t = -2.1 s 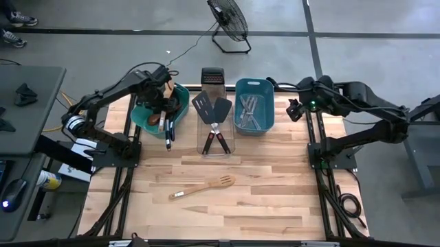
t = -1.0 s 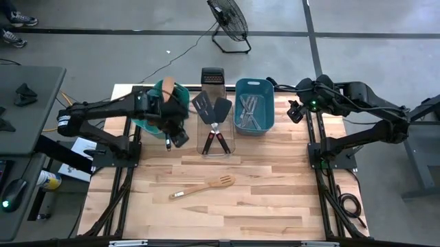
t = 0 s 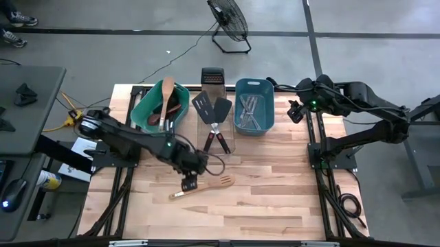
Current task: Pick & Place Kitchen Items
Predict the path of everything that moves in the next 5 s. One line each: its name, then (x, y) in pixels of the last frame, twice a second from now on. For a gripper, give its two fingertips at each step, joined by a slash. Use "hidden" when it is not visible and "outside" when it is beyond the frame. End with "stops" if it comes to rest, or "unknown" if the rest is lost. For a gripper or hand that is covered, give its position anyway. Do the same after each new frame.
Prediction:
slotted wooden spoon: (203, 187) (203, 187) (203, 187) (203, 187) (203, 187) (203, 187) (204, 188) (206, 188) (209, 188) (218, 173) (222, 153)
robot's left gripper: (192, 166)/(194, 178) (191, 178)/(194, 190) (186, 184)/(190, 196) (186, 184)/(190, 195) (182, 188)/(185, 197) (183, 191)/(185, 195) (183, 191)/(184, 195) (186, 190)/(187, 194) (191, 191)/(192, 195) (198, 183)/(200, 186) (204, 169)/(207, 172)
robot's right gripper: (290, 101)/(299, 91) (289, 101)/(299, 91) (289, 101)/(299, 92) (288, 104)/(298, 96) (288, 104)/(299, 96) (288, 105)/(298, 97) (287, 107)/(298, 99) (287, 109)/(297, 101) (286, 116)/(294, 107) (286, 117)/(293, 107) (293, 117)/(298, 105)

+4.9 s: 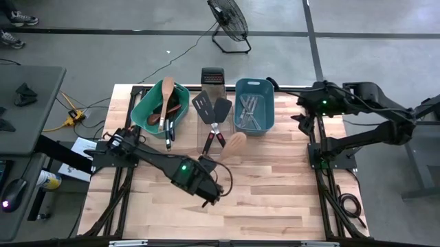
slotted wooden spoon: (221, 157) (228, 135) (226, 116) (213, 93) (195, 81) (166, 91) (165, 101) (165, 104) stops
robot's left gripper: (202, 173)/(205, 176) (212, 151)/(216, 153) (212, 136)/(215, 139) (200, 112)/(203, 114) (182, 96)/(185, 98) (158, 105)/(161, 107) (159, 116)/(162, 117) (158, 119)/(163, 120) (164, 113)/(171, 116) (182, 103)/(188, 108) (191, 122)/(195, 128)
robot's right gripper: (291, 117)/(296, 105) (300, 126)/(302, 113) (293, 144)/(291, 134) (288, 148)/(285, 139) (277, 139)/(275, 132) (275, 132)/(275, 126) (274, 136)/(274, 129) (274, 141)/(274, 135) (274, 141)/(273, 135) (277, 146)/(274, 137) (277, 147)/(275, 137)

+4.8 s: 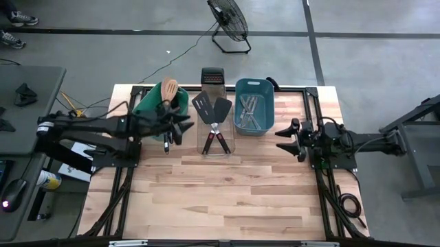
robot's left gripper: (190, 117)/(194, 122) (188, 126)/(192, 132) (191, 127)/(193, 134) (192, 130)/(194, 137) (193, 138)/(193, 146) (175, 146)/(172, 154) (171, 145)/(168, 153) (173, 140)/(173, 148) stops

